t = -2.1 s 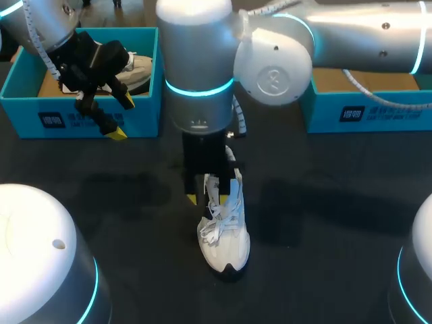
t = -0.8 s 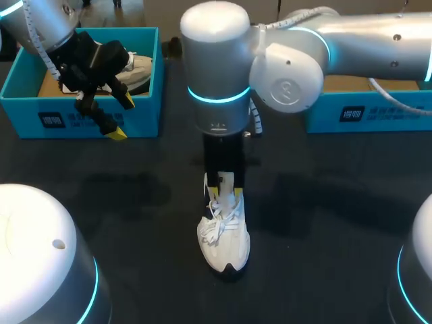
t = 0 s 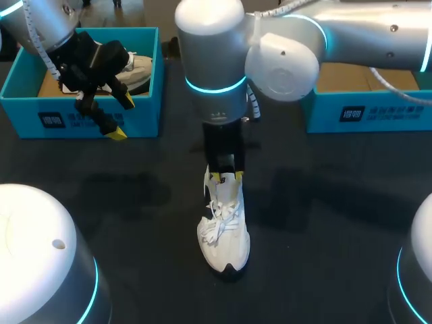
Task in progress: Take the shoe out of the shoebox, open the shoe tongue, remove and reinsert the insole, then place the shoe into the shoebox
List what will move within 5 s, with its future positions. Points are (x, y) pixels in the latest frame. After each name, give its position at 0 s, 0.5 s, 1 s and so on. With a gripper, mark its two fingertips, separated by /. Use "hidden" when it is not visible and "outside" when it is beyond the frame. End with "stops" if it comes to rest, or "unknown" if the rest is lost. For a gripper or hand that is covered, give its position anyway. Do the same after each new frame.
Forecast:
white sneaker: (224, 215) (224, 215) (224, 215) (224, 215) (224, 215) (224, 215) (224, 215) (224, 215) (222, 211) (226, 194) (235, 176)
robot's right gripper: (221, 179)/(235, 178) (222, 181)/(233, 181) (217, 175)/(235, 170) (204, 175)/(239, 162) (210, 174)/(239, 152) (220, 161)/(234, 131) (223, 165)/(226, 134) (224, 169)/(225, 146) (223, 160)/(223, 157) (223, 142)/(224, 138) (245, 110)/(246, 105)

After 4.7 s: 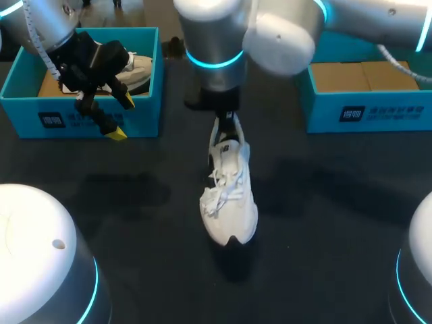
white sneaker: (229, 184) (238, 170) (248, 157) (272, 144) (333, 126) (386, 95) (408, 80) (413, 76) (421, 66) (414, 66) (406, 62)
robot's right gripper: (230, 128)/(230, 124) (251, 98)/(252, 93) (254, 92)/(255, 87) (265, 86)/(265, 81) (317, 71)/(317, 67) (370, 45)/(368, 41) (387, 36)/(386, 32) (393, 34)/(392, 30) (417, 26)/(416, 22) outside outside

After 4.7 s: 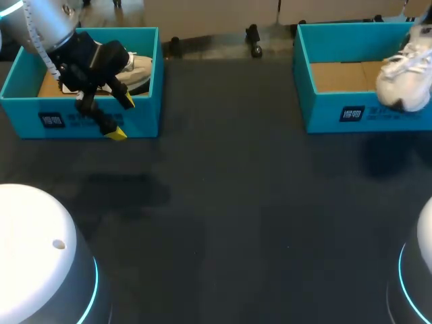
white sneaker: (412, 65) (402, 59) (393, 52) (386, 48) (387, 49) (389, 48) (391, 53) (388, 61) (385, 69) (382, 77) (380, 84)

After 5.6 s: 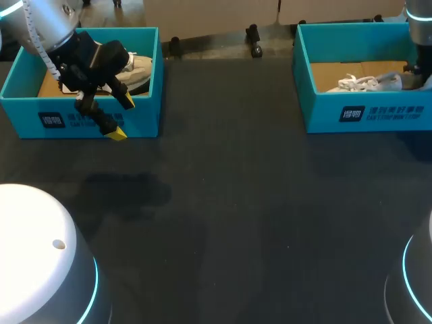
robot's left gripper: (130, 109)/(123, 137) (130, 109)/(123, 137) (130, 109)/(123, 137) (130, 109)/(123, 137) (130, 107)/(117, 136) (133, 85)/(108, 113) (139, 76)/(110, 100) (138, 74)/(106, 96) (120, 67)/(85, 79) (98, 59)/(66, 61) (96, 56)/(65, 52)
robot's right gripper: (431, 92)/outside (430, 95)/outside (426, 84)/outside (422, 72)/outside (413, 73)/outside (417, 80)/outside (415, 78)/outside (389, 84)/(418, 79) (380, 94)/(416, 87) stops

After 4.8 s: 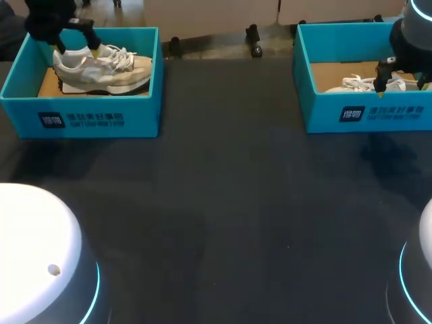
beige sneaker: (101, 71) (101, 71) (101, 71) (101, 71) (101, 71) (101, 71) (101, 71) (101, 70) (98, 63) (89, 52) (81, 37)
robot's left gripper: (96, 56)/(65, 53) (94, 53)/(63, 49) (88, 46)/(57, 43) (81, 43)/(50, 42) (69, 47)/(43, 47) (69, 57)/(47, 58) (68, 65)/(48, 66) (66, 72)/(54, 72) (57, 69)/(52, 68) (45, 55)/(40, 54) (35, 40)/(29, 40)

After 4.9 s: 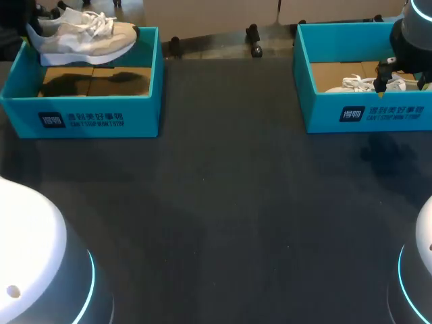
beige sneaker: (81, 39) (80, 30) (82, 33) (81, 47) (85, 67) (93, 83) (103, 99) (108, 104) (129, 120) (161, 135) (199, 149)
robot's left gripper: (36, 43)/(31, 42) (30, 32)/(24, 32) (30, 36)/(23, 35) (24, 52)/(17, 52) (23, 72)/(16, 72) (33, 89)/(25, 89) (39, 99)/(32, 98) (42, 106)/(34, 105) (59, 127)/(51, 127) (92, 139)/(84, 139) (125, 154)/(117, 154)

